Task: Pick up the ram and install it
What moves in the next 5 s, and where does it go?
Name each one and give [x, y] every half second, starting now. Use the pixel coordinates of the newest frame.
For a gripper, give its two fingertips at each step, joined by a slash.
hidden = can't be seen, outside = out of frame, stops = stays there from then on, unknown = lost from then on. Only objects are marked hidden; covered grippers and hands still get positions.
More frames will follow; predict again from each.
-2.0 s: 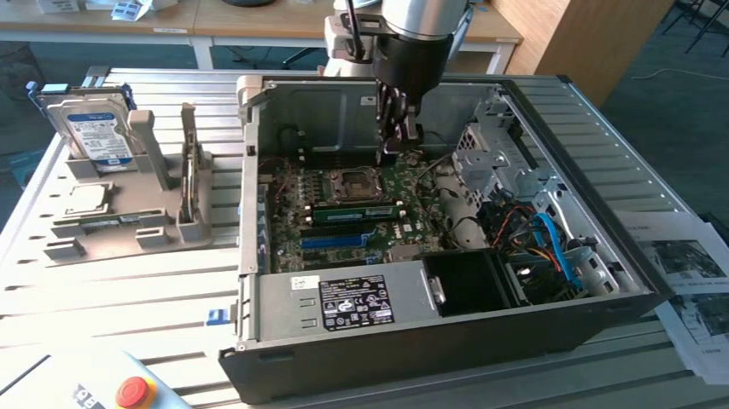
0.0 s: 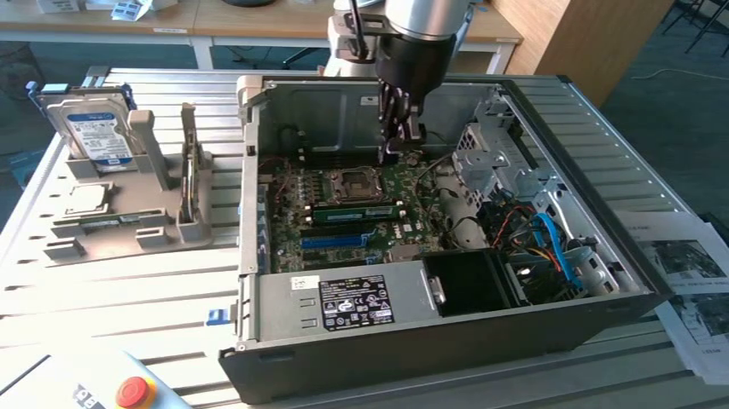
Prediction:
gripper: [386, 163]/[386, 163] [392, 163]/[392, 163] [396, 163]/[396, 163] [398, 162]/[398, 163] [398, 163]/[398, 163] [397, 167]/[397, 167] [396, 172]/[396, 172] [395, 177]/[395, 177] [394, 181]/[394, 181] [393, 184]/[393, 184] [392, 187]/[392, 187]

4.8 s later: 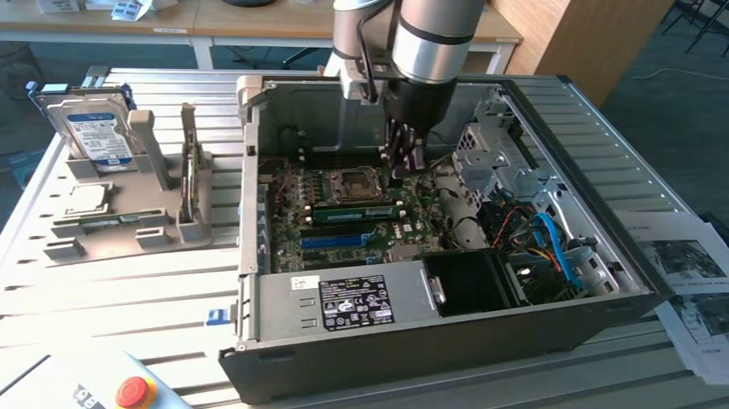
gripper: [392, 186]/[392, 186] [392, 189]/[392, 189] [393, 190]/[393, 190] [397, 190]/[397, 190] [400, 189]/[400, 190] [400, 191]/[400, 191] [399, 193]/[399, 193] [398, 196]/[398, 196] stops

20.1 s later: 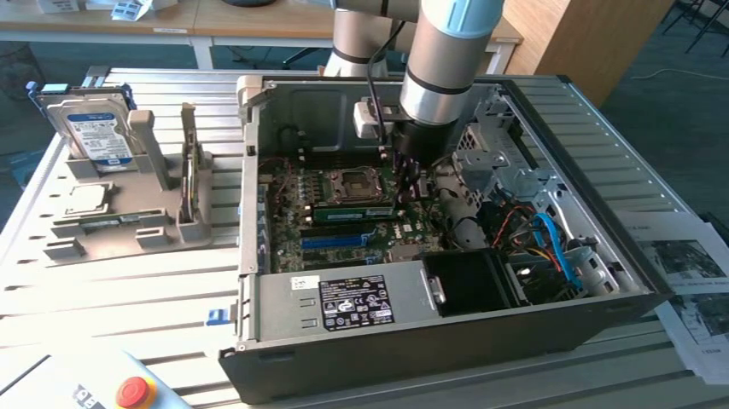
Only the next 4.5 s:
gripper: [398, 209]/[398, 209] [399, 208]/[399, 208] [399, 205]/[399, 205] [400, 204]/[400, 204] [400, 204]/[400, 204] [393, 204]/[393, 204] [383, 205]/[383, 205] [373, 205]/[373, 205] [363, 206]/[363, 206] [353, 207]/[353, 207]

